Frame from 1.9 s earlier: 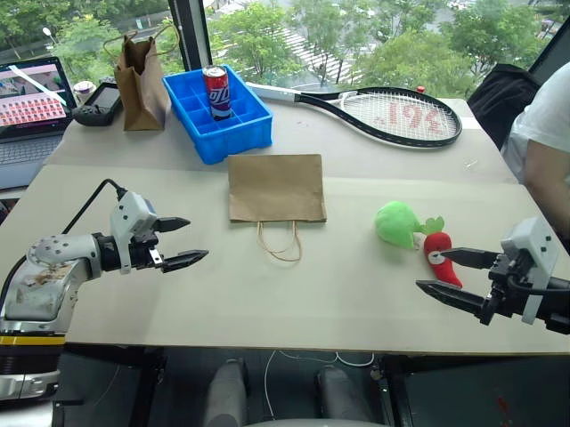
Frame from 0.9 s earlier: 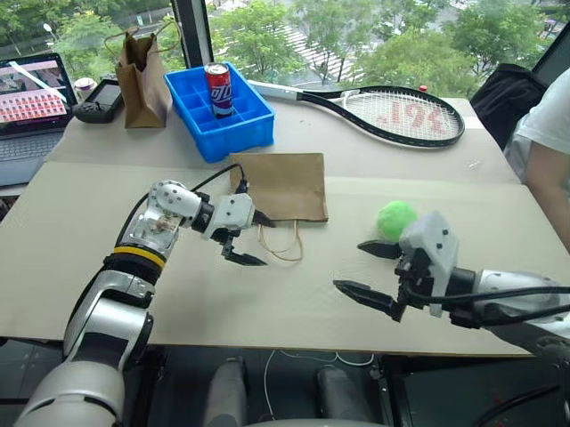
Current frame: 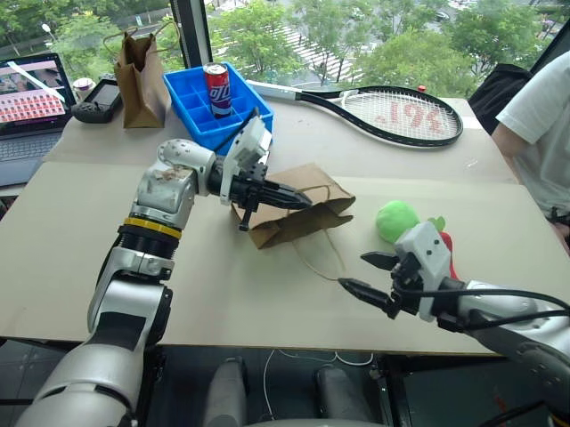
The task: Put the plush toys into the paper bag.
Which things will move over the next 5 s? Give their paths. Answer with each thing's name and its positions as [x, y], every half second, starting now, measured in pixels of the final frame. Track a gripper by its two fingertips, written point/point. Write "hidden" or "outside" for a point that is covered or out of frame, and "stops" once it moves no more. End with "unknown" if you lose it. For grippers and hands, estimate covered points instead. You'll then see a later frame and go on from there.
brown paper bag: [293, 206] [300, 213] [304, 226] [307, 226] [307, 227] [296, 221] [303, 208] stops
left gripper: [312, 202]/[311, 206] [327, 211]/[325, 214] [326, 225]/[325, 229] [329, 219]/[328, 223] [334, 215]/[333, 219] [331, 173]/[330, 176] [346, 104]/[345, 109] [344, 123]/[343, 127] [341, 141]/[341, 145] [345, 147]/[344, 150] [345, 148]/[345, 152]
right gripper: [360, 256]/[338, 280] [333, 247]/[325, 253] [333, 255]/[323, 267] [333, 254]/[314, 270] [313, 233]/[305, 238] [305, 238]/[298, 244] [308, 239]/[301, 245] [327, 215]/[309, 231] [345, 190]/[317, 217] [458, 206]/[419, 218] [453, 244]/[430, 257]

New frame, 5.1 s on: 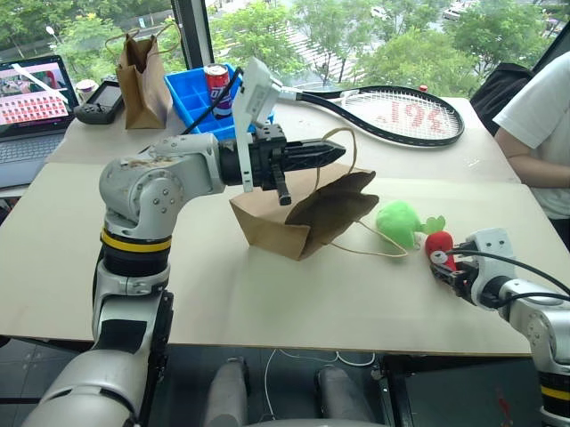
brown paper bag: [301, 211] [301, 214] [305, 214] [307, 218] [309, 220] [305, 221] [308, 217] [305, 218] [301, 212] [300, 206] [301, 206]
red carrot plush toy: [441, 252] [437, 185] [337, 221] [325, 226] [319, 224] [315, 227] [319, 224] [317, 225] hidden hidden [308, 215]
green plush toy: [399, 224] [399, 224] hidden hidden hidden [401, 224] [403, 223] [368, 219] [313, 217] [313, 209] [323, 201]
left gripper: [346, 149]/[345, 152] [353, 152]/[352, 156] [361, 155]/[360, 158] [364, 155]/[363, 158] [365, 158]/[364, 162] [359, 164]/[358, 167] [358, 163]/[357, 167] [359, 160]/[358, 163] [362, 157]/[361, 161] [357, 154]/[356, 157] [353, 152]/[352, 156]
right gripper: [452, 252]/[432, 265] [452, 198]/[444, 206] [355, 223]/[348, 231] [340, 222]/[325, 244] [356, 213]/[330, 241] [422, 207]/[394, 220] [413, 216]/[396, 226] [370, 214]/[361, 223] [312, 205]/[305, 215] [315, 199]/[305, 211] [385, 219]/[360, 228]

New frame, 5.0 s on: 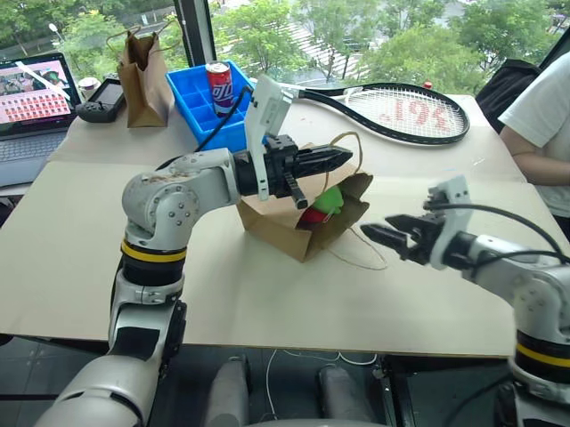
brown paper bag: [301, 206] [301, 205] [287, 181] [290, 187] [296, 199] [296, 199] [297, 200] [302, 201] [316, 203] [319, 212] [320, 233]
red carrot plush toy: [308, 215] [309, 215] [300, 189] hidden hidden hidden hidden hidden hidden hidden hidden
green plush toy: [323, 201] [326, 203] [308, 169] [299, 175] [300, 186] [300, 186] [301, 186] [305, 185] hidden hidden [338, 225]
left gripper: [353, 152]/[352, 156] [349, 151]/[348, 155] [322, 130]/[322, 133] [291, 122]/[295, 130] [276, 132]/[287, 144] [253, 167]/[265, 194] [258, 193]/[274, 225] [276, 197]/[297, 227] [288, 202]/[293, 211] [287, 195]/[287, 198] [281, 209]/[282, 212]
right gripper: [385, 219]/[360, 228] [372, 259]/[353, 282] [365, 177]/[362, 181] [358, 144]/[353, 154] [354, 139]/[345, 156] [358, 168]/[350, 181] [330, 202]/[328, 205] [307, 206]/[305, 209] [323, 204]/[322, 207] [424, 219]/[423, 221] [454, 227]/[453, 230]

